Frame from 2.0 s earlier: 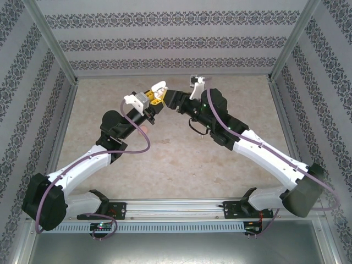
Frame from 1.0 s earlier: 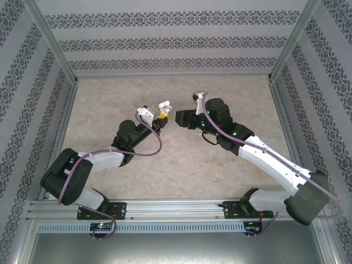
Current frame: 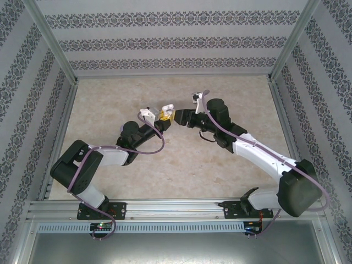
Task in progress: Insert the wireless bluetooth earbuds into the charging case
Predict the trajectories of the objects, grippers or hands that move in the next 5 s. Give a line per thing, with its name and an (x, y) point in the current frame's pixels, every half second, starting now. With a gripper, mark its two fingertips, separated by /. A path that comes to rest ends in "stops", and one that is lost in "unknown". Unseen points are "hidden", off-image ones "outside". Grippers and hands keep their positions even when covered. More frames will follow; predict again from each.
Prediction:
robot's left gripper: (169, 113)/(172, 115) (168, 111)/(171, 113) (168, 111)/(171, 113) (169, 112)/(172, 114) (169, 112)/(171, 114) (170, 110)/(172, 113) (170, 110)/(173, 113) (170, 107)/(173, 110) stops
robot's right gripper: (173, 113)/(180, 113) (167, 110)/(173, 109) (165, 110)/(171, 109) (164, 111)/(169, 110) (166, 110)/(168, 110) (168, 106)/(169, 105) (170, 102)/(171, 101) (171, 100)/(172, 100) (170, 99)/(172, 99) (168, 100)/(170, 100) (168, 102)/(170, 103)

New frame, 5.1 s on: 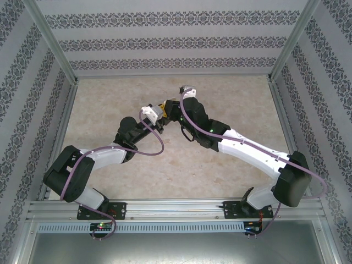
robot's right gripper: (168, 102)/(171, 102) (166, 100)/(173, 102) (163, 95)/(175, 98) (174, 87)/(186, 91) (183, 100)/(183, 100) (181, 106)/(181, 106) (178, 108)/(179, 108) (176, 107)/(177, 107) (172, 103)/(172, 103) (174, 102)/(175, 102) (171, 101)/(172, 101)

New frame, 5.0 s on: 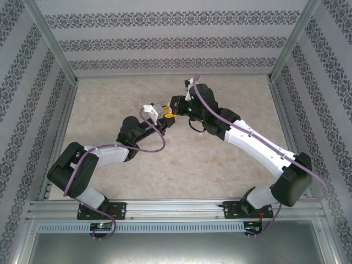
white charging case: (174, 108) (173, 107) (173, 107) (174, 107) (175, 108) (175, 108) (174, 108) (172, 107) (170, 106) (167, 107) (167, 108)
white earbud: hidden hidden hidden (178, 108) (178, 108) hidden hidden hidden (173, 107) (171, 108) (171, 108)
robot's left gripper: (175, 109)/(177, 112) (175, 108)/(177, 111) (175, 108)/(177, 111) (176, 110)/(178, 113) (176, 110)/(178, 113) (176, 110)/(178, 113) (176, 109)/(178, 112) (175, 109)/(177, 112) (169, 109)/(171, 112) stops
robot's right gripper: (171, 101)/(172, 101) (174, 103)/(174, 103) (175, 102)/(175, 102) (180, 103)/(180, 103) (181, 108)/(181, 108) (178, 109)/(179, 109) (175, 107)/(175, 107) (202, 104)/(205, 105) (196, 131)/(209, 131) (197, 135)/(207, 133) (197, 134)/(205, 132)

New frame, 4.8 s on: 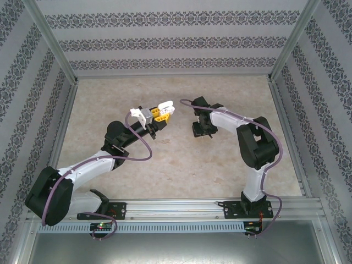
robot's left gripper: (167, 110)/(169, 114) (167, 110)/(169, 114) (166, 110)/(169, 114) (167, 110)/(169, 114) (166, 111)/(169, 114) (168, 109)/(170, 113) (171, 107)/(173, 110) (171, 105)/(173, 109) stops
robot's right gripper: (198, 134)/(207, 132) (198, 135)/(204, 133) (198, 135)/(203, 133) (199, 134)/(202, 134) (200, 120)/(203, 120) (197, 91)/(202, 91) (182, 87)/(187, 85) (177, 93)/(181, 92) (174, 95)/(178, 94) (173, 97)/(177, 95) (171, 100)/(175, 98)

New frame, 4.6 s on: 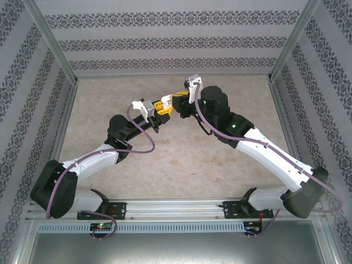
white charging case: (169, 102) (170, 102) (170, 102) (170, 102) (171, 102) (171, 102) (171, 102) (173, 105) (176, 109) (177, 109) (179, 113)
white earbud: hidden hidden hidden hidden (175, 103) (175, 103) (175, 103) (177, 105) (180, 109) (181, 109) hidden
white earbud: hidden hidden hidden hidden (168, 105) (168, 104) (168, 104) (171, 107) (174, 110) (174, 111) hidden
robot's left gripper: (170, 104)/(173, 107) (170, 104)/(173, 107) (171, 104)/(173, 108) (171, 105)/(173, 108) (171, 105)/(173, 108) (172, 105)/(174, 109) (171, 104)/(173, 108) (172, 106)/(175, 110) (176, 110)/(178, 113) stops
robot's right gripper: (173, 97)/(176, 96) (171, 101)/(174, 99) (169, 102)/(175, 99) (170, 103)/(177, 99) (170, 106)/(180, 101) (170, 111)/(180, 105) (179, 109)/(191, 103) (184, 84)/(184, 84) (169, 89)/(169, 89) (176, 103)/(176, 103) (210, 104)/(212, 105)

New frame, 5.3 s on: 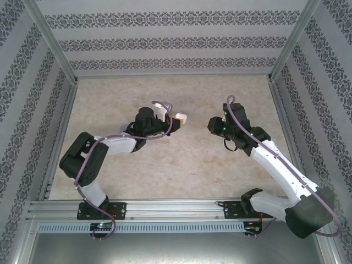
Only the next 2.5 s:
white charging case: (181, 118) (180, 124) (180, 130) (179, 133) stops
robot's left gripper: (180, 119)/(182, 120) (180, 129)/(183, 129) (170, 131)/(184, 131) (143, 106)/(162, 111) (107, 134)/(127, 137) (108, 126)/(127, 128)
robot's right gripper: (211, 123)/(214, 125) (209, 122)/(216, 125) (206, 116)/(222, 122) (233, 113)/(253, 120) (237, 121)/(257, 125) (232, 121)/(251, 123)

